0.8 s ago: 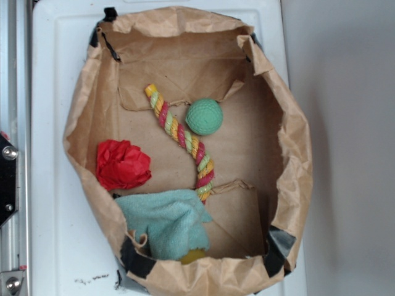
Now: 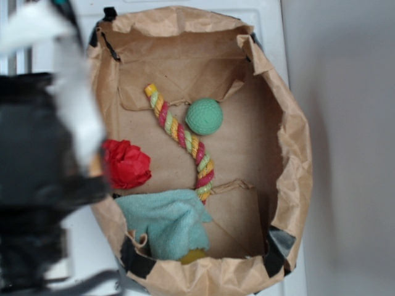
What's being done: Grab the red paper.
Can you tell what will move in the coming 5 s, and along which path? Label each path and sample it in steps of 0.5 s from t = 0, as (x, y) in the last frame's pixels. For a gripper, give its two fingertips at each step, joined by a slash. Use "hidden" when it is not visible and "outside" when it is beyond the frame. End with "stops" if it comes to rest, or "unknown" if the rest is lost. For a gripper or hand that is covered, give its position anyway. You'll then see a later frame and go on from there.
black robot gripper: outside outside (184, 110)/(182, 188) (169, 113)/(167, 186) (146, 120)/(143, 186) (124, 127)/(117, 191) (93, 128)/(80, 191) (94, 130)/(83, 193) (95, 133)/(84, 195) (101, 137)/(89, 200) (111, 143)/(96, 207)

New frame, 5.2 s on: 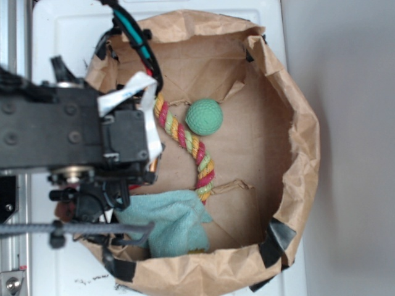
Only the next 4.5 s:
crumpled red paper: (120, 168) hidden hidden hidden (120, 165) (117, 164) (112, 164) (109, 165) hidden (86, 179)
black robot gripper: (123, 141)/(108, 206) (135, 141)/(116, 206) (132, 147)/(115, 208) (133, 150)/(115, 208) (135, 153)/(114, 207) (130, 160)/(111, 201) (123, 167)/(107, 196) (116, 169)/(101, 195) (98, 166)/(88, 195) (91, 165)/(86, 194)

